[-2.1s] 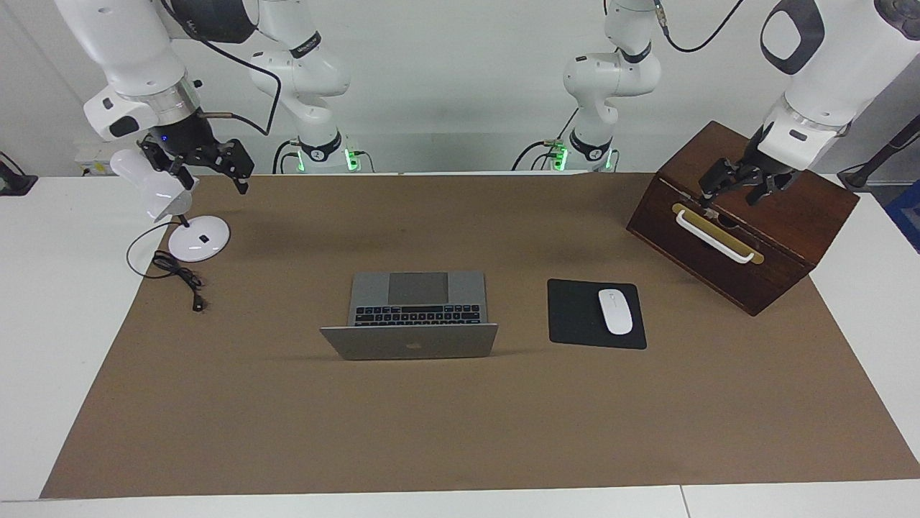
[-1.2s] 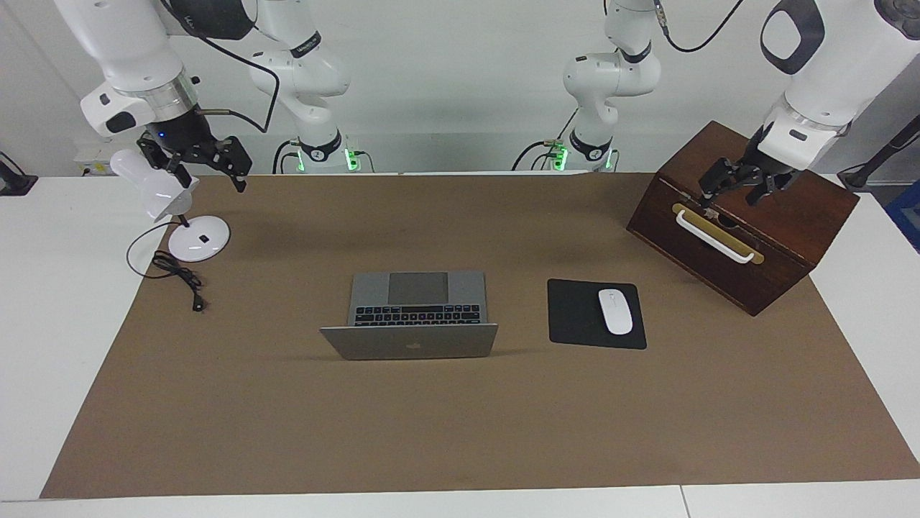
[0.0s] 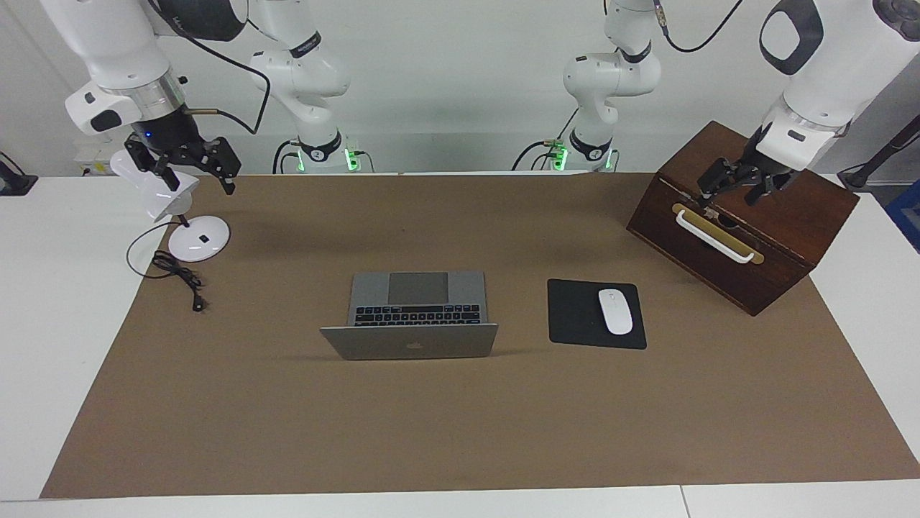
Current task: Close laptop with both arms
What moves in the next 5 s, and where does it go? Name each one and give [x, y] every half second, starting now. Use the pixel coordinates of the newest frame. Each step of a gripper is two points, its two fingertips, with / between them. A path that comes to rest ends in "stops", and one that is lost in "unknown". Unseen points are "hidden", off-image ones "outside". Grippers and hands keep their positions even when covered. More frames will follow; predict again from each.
robot's left gripper: [704, 204]/[748, 200] [702, 203]/[746, 200] [709, 206]/[739, 203] [724, 206]/[724, 206] [719, 214]/[720, 214] [686, 232]/[686, 232] [633, 244]/[634, 244] [578, 245]/[578, 245] [526, 239]/[527, 239] [494, 243]/[494, 243] [478, 251]/[478, 251]
robot's right gripper: [178, 188]/[229, 191] [184, 211]/[220, 213] [197, 248]/[198, 248] [181, 321]/[181, 321] [266, 380]/[266, 380] [309, 377]/[309, 377] [339, 371]/[340, 371] [362, 367]/[363, 367] [390, 364]/[391, 364] [399, 362]/[400, 362] [401, 362]/[401, 362]

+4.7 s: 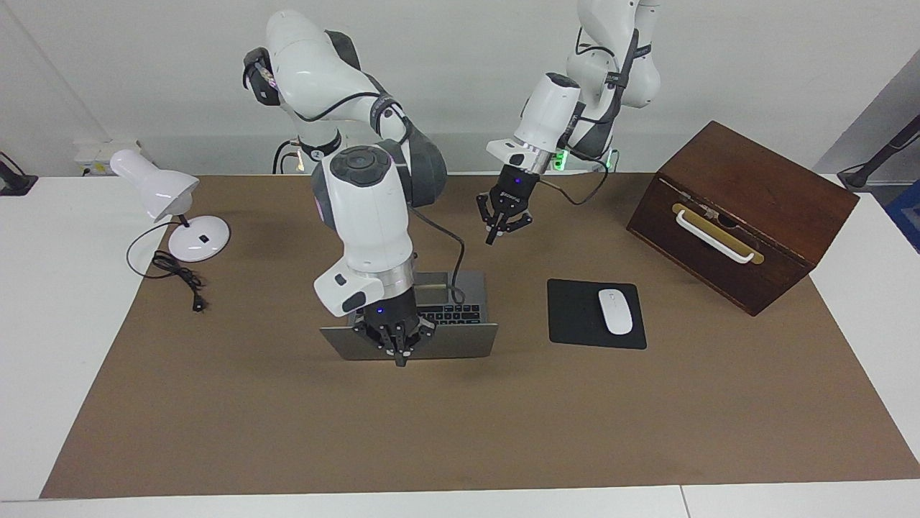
robot's left gripper: [484, 247]/[484, 247] [476, 255]/[476, 255] [475, 279]/[475, 279] [486, 296]/[486, 296] [486, 297]/[486, 297] [486, 297]/[486, 297] [482, 295]/[482, 295] stops
robot's right gripper: [400, 362]/[400, 362] [403, 358]/[404, 358] [412, 337]/[413, 337] [414, 314]/[415, 314] [424, 290]/[425, 290] [424, 283]/[424, 283] [424, 281]/[425, 281] [425, 281]/[425, 281] [424, 280]/[425, 280] [433, 270]/[434, 270] [403, 242]/[404, 242]

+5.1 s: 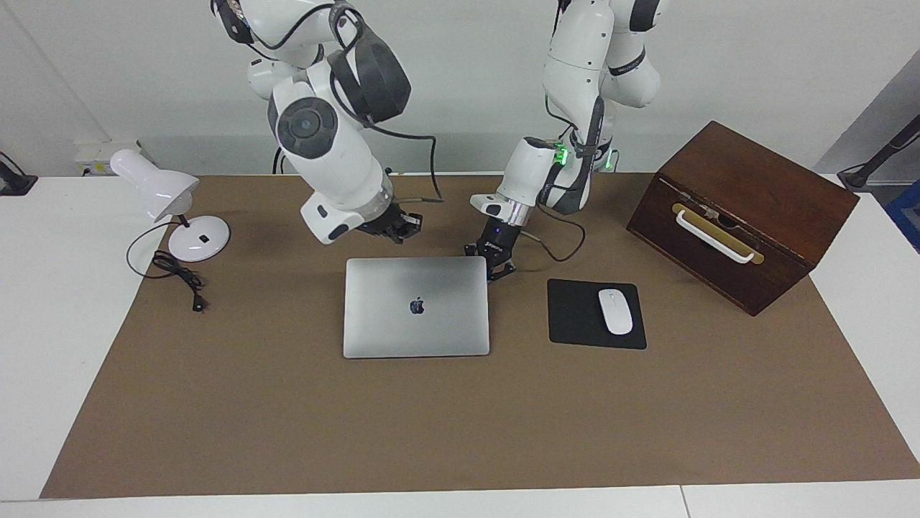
robot's left gripper: [477, 292]/[477, 292] [477, 292]/[477, 292] [476, 291]/[476, 291] [478, 284]/[478, 285] [481, 271]/[482, 271] [498, 230]/[498, 230] [536, 196]/[536, 196] [588, 183]/[588, 183] [648, 182]/[649, 182] [668, 179]/[697, 182] [692, 176]/[738, 176]
robot's right gripper: [378, 227]/[378, 227] [257, 180]/[258, 179] [194, 196]/[194, 195] [224, 198]/[236, 198] [223, 193]/[250, 196] [214, 189]/[261, 194] [215, 187]/[262, 193] [210, 181]/[255, 190] stops

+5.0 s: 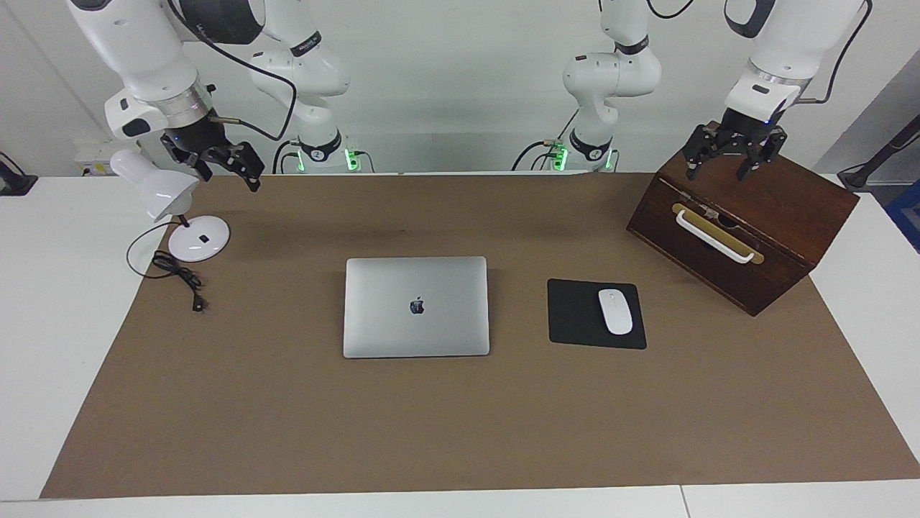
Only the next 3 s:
robot's left gripper: [692, 176]/[738, 176] [709, 172]/[758, 171] [703, 188]/[750, 185] stops

